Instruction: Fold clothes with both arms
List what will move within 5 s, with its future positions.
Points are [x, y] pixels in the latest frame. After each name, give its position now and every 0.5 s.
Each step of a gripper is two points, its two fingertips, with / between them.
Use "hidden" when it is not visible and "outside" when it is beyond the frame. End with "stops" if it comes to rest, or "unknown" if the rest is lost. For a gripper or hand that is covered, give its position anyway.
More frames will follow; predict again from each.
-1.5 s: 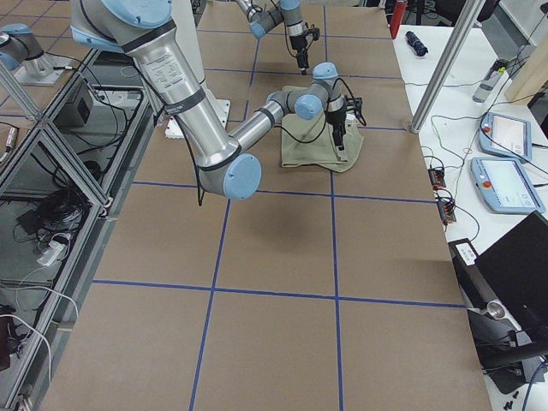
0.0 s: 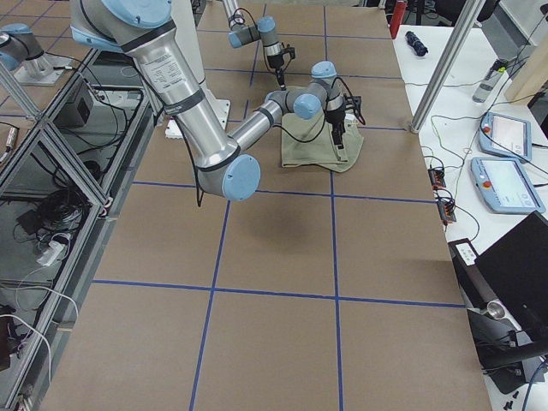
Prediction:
olive green shirt: [319, 134] [323, 125] [328, 117] [336, 111] [347, 105] [352, 103] [352, 103] [352, 103] [352, 103] [341, 109] [327, 116]
robot's left gripper: [285, 91]/[285, 92] [288, 89]/[288, 89] [315, 77]/[315, 77] [354, 71]/[354, 72] [370, 65]/[369, 67] [359, 58]/[357, 66] [356, 57]/[353, 66] stops
robot's right gripper: [343, 134]/[341, 149] [343, 134]/[341, 149] [342, 135]/[341, 150] [342, 134]/[340, 149] [340, 131]/[338, 146] [333, 121]/[327, 136] [327, 122]/[322, 132] [322, 127]/[318, 135] [320, 130]/[320, 131] [314, 126]/[314, 126] [278, 127]/[278, 127]

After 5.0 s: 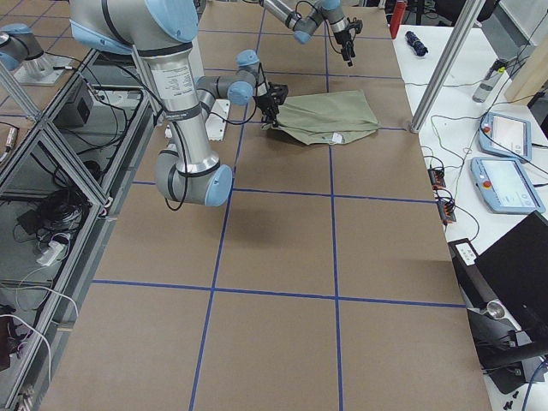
olive green shirt: [326, 116] [320, 119] [313, 121] [307, 123] stops
robot's right gripper: [275, 127]/[275, 127] [259, 127]/[259, 127] [259, 124]/[257, 131] [267, 119]/[267, 132] [264, 126]/[268, 136] [262, 129]/[265, 136] [261, 130]/[264, 135] [261, 130]/[263, 135] [261, 133]/[262, 133] [264, 133]/[264, 133] [258, 142]/[258, 142]

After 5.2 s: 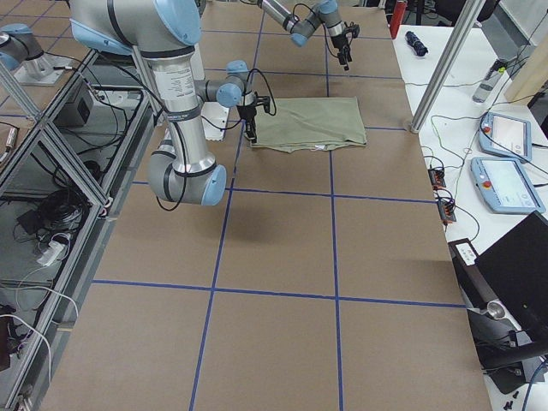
robot's left gripper: [350, 63]/[347, 71] [350, 64]/[346, 72] [335, 67]/[333, 72] [290, 70]/[290, 71] [262, 88]/[267, 88] [258, 96]/[262, 97] [256, 100]/[260, 101] [254, 101]/[258, 102] stops
robot's right gripper: [255, 141]/[255, 142] [267, 124]/[266, 136] [275, 112]/[271, 129] [275, 117]/[268, 135] [277, 117]/[269, 136] [277, 117]/[270, 136] [277, 118]/[270, 136] [278, 117]/[270, 136] [277, 117]/[270, 136] [275, 118]/[267, 137] [265, 124]/[255, 139]

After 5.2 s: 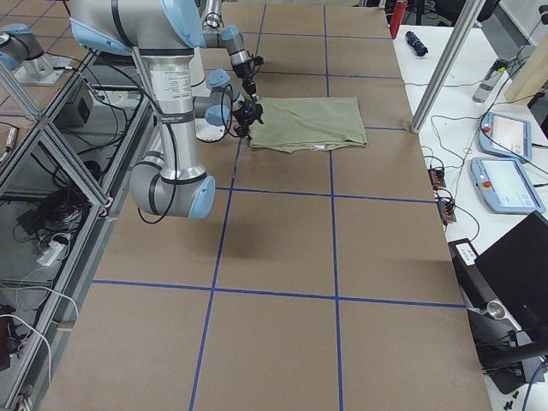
olive green shirt: [308, 123] [308, 123] [308, 123] [308, 123] [307, 123] [302, 121] [298, 119] [293, 119] stops
robot's left gripper: [255, 103]/[256, 103] [255, 103]/[255, 103] [255, 103]/[255, 103] [255, 103]/[255, 103] [255, 103]/[255, 103] [255, 103]/[255, 103] [253, 94]/[253, 94] [242, 63]/[243, 63] [249, 74]/[249, 74] [280, 81]/[280, 81] [302, 86]/[302, 86]
robot's right gripper: [262, 125]/[251, 139] [262, 128]/[251, 142] [262, 130]/[251, 143] [261, 131]/[251, 143] [262, 131]/[253, 142] [259, 137]/[258, 138] [259, 126]/[258, 127] [247, 99]/[245, 100] [258, 104]/[257, 105] [283, 114]/[282, 115] [297, 119]/[296, 121]

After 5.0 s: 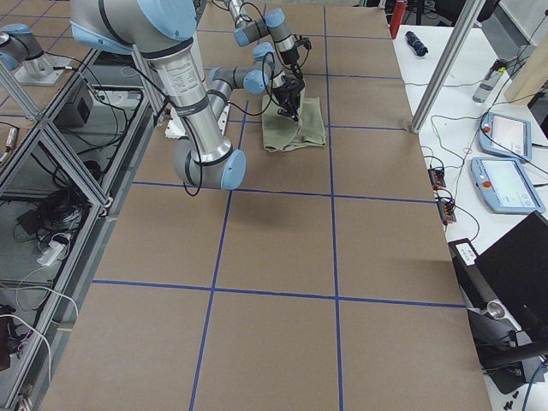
robot's left gripper: [303, 87]/[303, 87] [308, 94]/[308, 94] [309, 95]/[309, 95] [310, 90]/[311, 94] [314, 80]/[314, 87] stops
robot's right gripper: [298, 120]/[297, 121] [310, 127]/[309, 128] [315, 129]/[314, 130] [319, 123]/[313, 131] [311, 113]/[304, 127] [313, 116]/[306, 128] [322, 120]/[316, 130] [324, 122]/[321, 128] [327, 127]/[327, 127] [330, 133]/[329, 133] [333, 128]/[330, 135]

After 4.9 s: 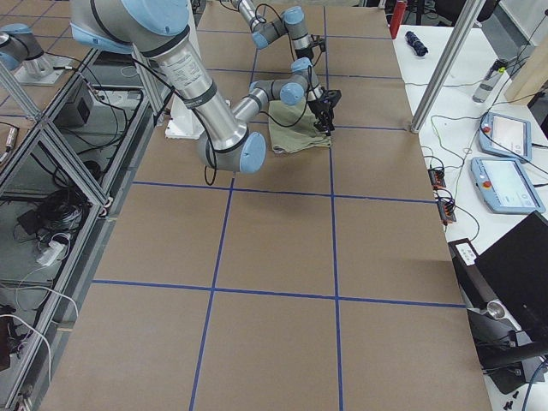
robot's left gripper: [314, 80]/[313, 88] [312, 87]/[314, 94] [315, 98]/[318, 101] [316, 100]/[316, 101] [320, 97]/[320, 97] [324, 94]/[324, 94] [326, 87]/[326, 91] [331, 52]/[326, 60] [329, 3]/[322, 12] outside outside
robot's right gripper: [332, 132]/[330, 136] [336, 114]/[331, 127] [334, 112]/[330, 126] [334, 114]/[330, 128] [333, 117]/[329, 131] [333, 119]/[329, 133] [332, 122]/[331, 135] [339, 149]/[344, 165] [334, 212]/[346, 234] [297, 258]/[305, 287] [283, 265]/[288, 296]

